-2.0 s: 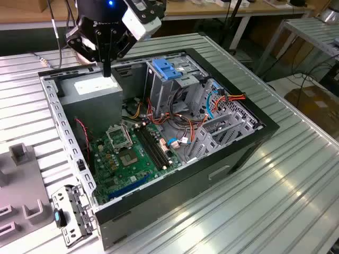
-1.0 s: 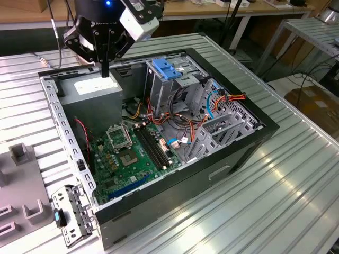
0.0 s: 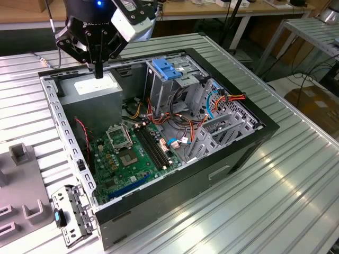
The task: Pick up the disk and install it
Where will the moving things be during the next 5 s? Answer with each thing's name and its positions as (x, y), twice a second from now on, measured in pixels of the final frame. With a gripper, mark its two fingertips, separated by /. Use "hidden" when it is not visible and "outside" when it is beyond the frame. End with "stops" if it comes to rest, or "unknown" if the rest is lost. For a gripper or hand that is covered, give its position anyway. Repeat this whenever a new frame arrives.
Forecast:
gripper: (99, 77)/(99, 77) (95, 78)/(95, 78) (91, 79)/(91, 79) (88, 80)/(87, 80) (85, 80)/(85, 80) (83, 81)/(83, 81) (80, 81)/(80, 81) (77, 82)/(77, 82) (74, 82)/(74, 83) (71, 83)/(71, 83) (67, 84)/(67, 84)

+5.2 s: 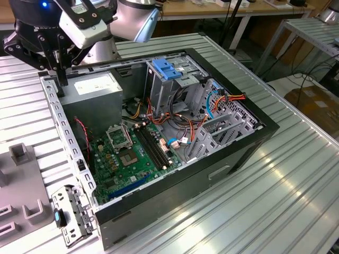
gripper: (66, 84)/(65, 84) (62, 85)/(62, 85) (57, 86)/(56, 86) (55, 87)/(55, 87) (53, 87)/(53, 87) (48, 88)/(48, 88) (42, 90)/(42, 90) (36, 91)/(36, 91) (31, 92)/(31, 92) (25, 94)/(24, 94) (19, 95)/(19, 95)

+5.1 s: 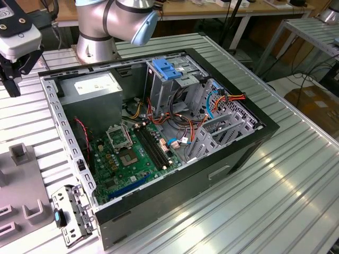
gripper: (18, 95)/(18, 96) (12, 97)/(12, 97) (6, 98)/(6, 98) outside outside outside outside outside outside outside outside

